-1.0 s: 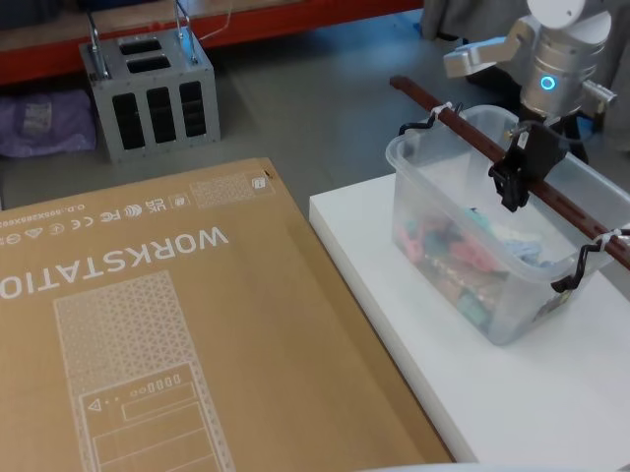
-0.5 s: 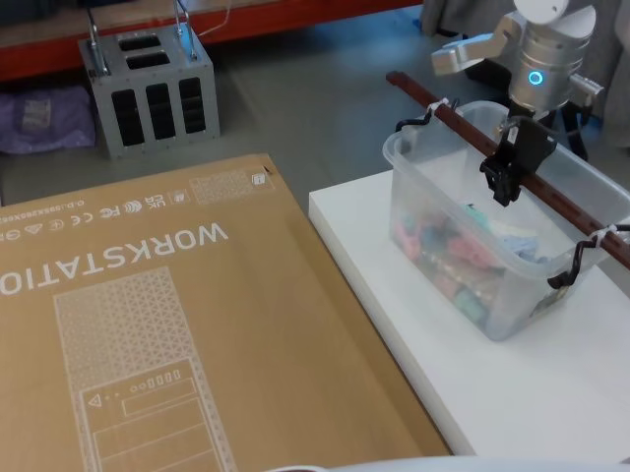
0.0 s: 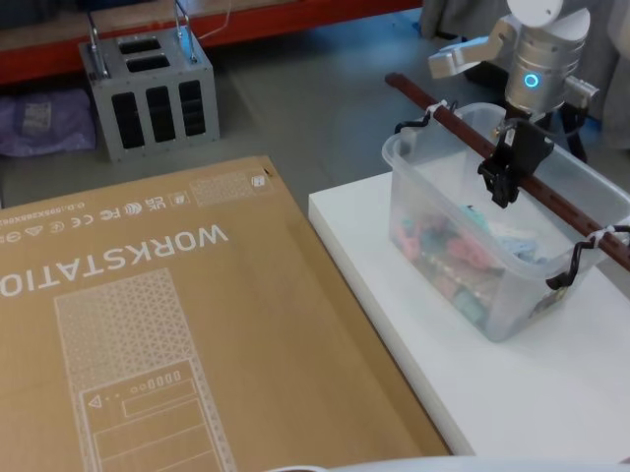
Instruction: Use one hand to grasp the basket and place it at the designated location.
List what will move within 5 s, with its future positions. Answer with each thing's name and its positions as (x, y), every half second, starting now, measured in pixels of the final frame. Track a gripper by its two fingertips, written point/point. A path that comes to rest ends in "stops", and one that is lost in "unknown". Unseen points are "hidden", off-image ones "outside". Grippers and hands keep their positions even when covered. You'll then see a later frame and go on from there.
black robot gripper: (501, 205)/(512, 200) (495, 212)/(519, 201) (489, 219)/(530, 197) (489, 220)/(539, 192) (494, 210)/(544, 184) (497, 195)/(551, 171) (499, 163)/(555, 141) (496, 151)/(554, 131) (498, 136)/(557, 114) (512, 87)/(572, 73) (519, 82)/(579, 65)

